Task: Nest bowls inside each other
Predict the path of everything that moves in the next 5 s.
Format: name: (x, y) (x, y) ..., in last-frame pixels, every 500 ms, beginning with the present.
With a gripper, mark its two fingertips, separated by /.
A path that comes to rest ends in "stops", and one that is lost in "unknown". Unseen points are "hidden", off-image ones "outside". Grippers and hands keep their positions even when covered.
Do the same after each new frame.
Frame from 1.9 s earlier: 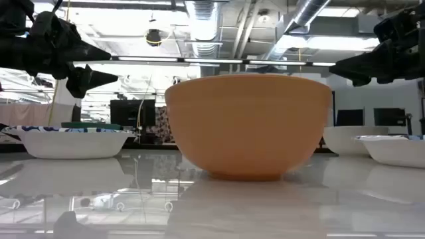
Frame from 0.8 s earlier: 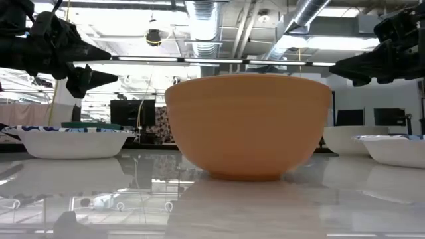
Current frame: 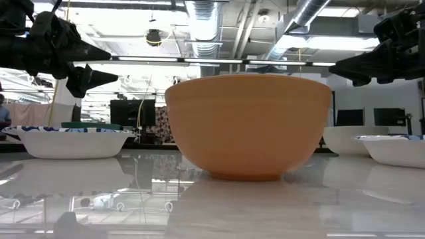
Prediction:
blue-patterned paper bowl: (412, 151) (412, 151) (412, 151) (412, 151) (412, 151) (412, 151) (412, 151) (412, 151) (404, 151) (396, 150) (392, 150)
robot's left gripper: (116, 78)/(110, 59) (116, 78)/(110, 60) (117, 76)/(110, 56) (116, 57)/(105, 31) (115, 28)/(106, 1) (114, 34)/(105, 9) (119, 52)/(113, 31) (121, 62)/(115, 43) (115, 67)/(106, 50) stops
robot's right gripper: (335, 70)/(328, 74) (335, 71)/(328, 74) (333, 75)/(327, 72) (336, 55)/(329, 67) (332, 24)/(327, 37) (327, 31)/(324, 42) (335, 88)/(335, 94) (347, 101)/(340, 101) (369, 140)/(361, 137) (363, 140)/(356, 137) (343, 114)/(335, 113)

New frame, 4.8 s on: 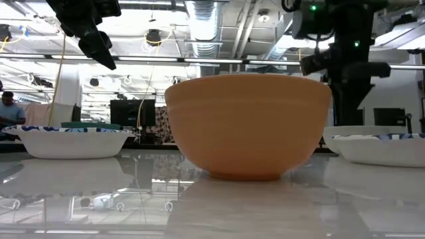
blue-patterned paper bowl: (392, 150) (391, 150) (391, 150) (390, 150) (384, 146) (379, 143) (297, 93) (229, 60) hidden hidden hidden
robot's left gripper: (115, 67)/(107, 51) (114, 68)/(106, 52) (111, 69)/(103, 54) (111, 70)/(101, 55) (111, 70)/(101, 55) (111, 70)/(102, 55) (110, 71)/(100, 56) (110, 71)/(102, 57) stops
robot's right gripper: (345, 120)/(340, 118) (340, 116)/(333, 114) (337, 119)/(326, 118) (355, 145)/(338, 143) (360, 143)/(359, 143) (361, 130)/(361, 130) (297, 69)/(297, 69) (241, 61)/(241, 61) (230, 101)/(231, 102) (231, 112)/(231, 113) (231, 124)/(232, 124)

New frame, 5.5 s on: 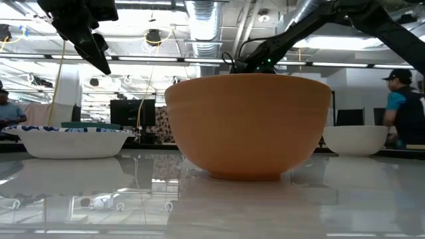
blue-patterned paper bowl: (71, 142) (71, 142) (71, 142) (71, 142) (71, 142) (72, 142) (83, 141) (113, 131) (141, 85) (149, 30) (145, 20)
robot's left gripper: (110, 72)/(101, 60) (111, 72)/(102, 61) (103, 96)/(97, 95) (111, 108)/(107, 110) (113, 125)/(99, 128) (106, 133)/(94, 134) (98, 139)/(94, 139) (116, 130)/(116, 130) (131, 75)/(131, 75) (123, 26)/(123, 26) (122, 25)/(122, 25)
robot's right gripper: (227, 124)/(231, 126) (225, 120)/(233, 125) (214, 85)/(221, 91) (215, 44)/(219, 52) (220, 37)/(223, 45) (218, 34)/(220, 43) (215, 29)/(217, 38) (217, 31)/(219, 40) (228, 44)/(235, 46) (191, 36)/(197, 38) (241, 44)/(242, 46)

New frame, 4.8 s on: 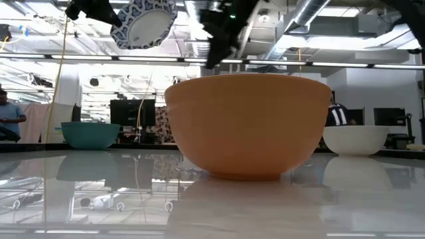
blue-patterned paper bowl: (144, 21) (147, 18) (176, 25) (197, 30) (199, 38) (197, 45) (198, 51) (200, 59) (204, 73) hidden hidden
robot's left gripper: (121, 25)/(121, 25) (124, 24)/(124, 24) (151, 31)/(151, 31) (178, 37)/(178, 37) (176, 46)/(176, 46) (169, 50)/(169, 50) (172, 61)/(172, 61) (174, 60)/(174, 60) (176, 68)/(179, 67) (164, 79)/(177, 78) (173, 83)/(183, 78)
robot's right gripper: (208, 65)/(211, 65) (278, 22)/(280, 26) (260, 21)/(262, 25) (233, 20)/(240, 28) (231, 23)/(239, 31) (214, 32)/(225, 39) (211, 45)/(222, 49) (220, 56)/(223, 57) (225, 73)/(225, 73) (237, 97)/(237, 97) (235, 117)/(235, 117)

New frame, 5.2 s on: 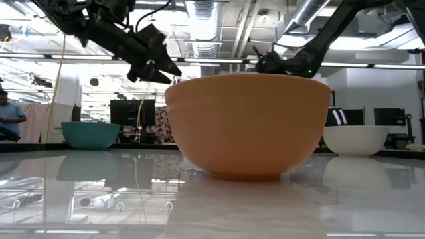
robot's left gripper: (170, 81)/(180, 74) (158, 73)/(166, 66) (157, 75)/(165, 67) (144, 86)/(154, 84) (135, 90)/(145, 92) (129, 109)/(140, 110) (119, 109)/(131, 113) (110, 109)/(119, 113) (103, 104)/(106, 107) (101, 116)/(104, 123) (99, 128)/(101, 135)
robot's right gripper: (229, 119)/(229, 119) (234, 125)/(234, 126) (230, 123)/(234, 128) (230, 119)/(237, 127) (228, 115)/(235, 122) (229, 125)/(236, 130) (217, 110)/(223, 116) (217, 110)/(222, 116) (217, 112)/(222, 118) (220, 117)/(225, 122) (219, 116)/(225, 122)

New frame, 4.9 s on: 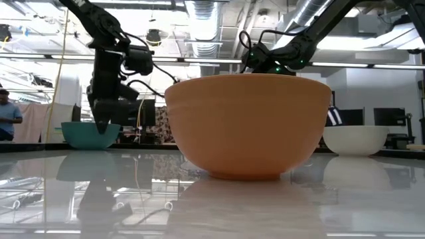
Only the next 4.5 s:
small teal bowl: (91, 135) (91, 135) (96, 129) (122, 108) (148, 86) (175, 68) (188, 50) (192, 43) (197, 40) (201, 42)
robot's left gripper: (99, 125)/(101, 132) (98, 132)/(98, 135) (99, 133)/(99, 133) (111, 119)/(111, 119) (137, 99)/(137, 99) (167, 82)/(167, 82) (181, 70)/(181, 70) (184, 60)/(184, 60) stops
robot's right gripper: (220, 117)/(225, 122) (219, 116)/(224, 122) (215, 114)/(220, 120) (207, 101)/(212, 108) (199, 82)/(203, 88) (212, 41)/(219, 40) (214, 31)/(224, 30) (208, 19)/(217, 19) (209, 21)/(219, 21) (214, 33)/(221, 33)

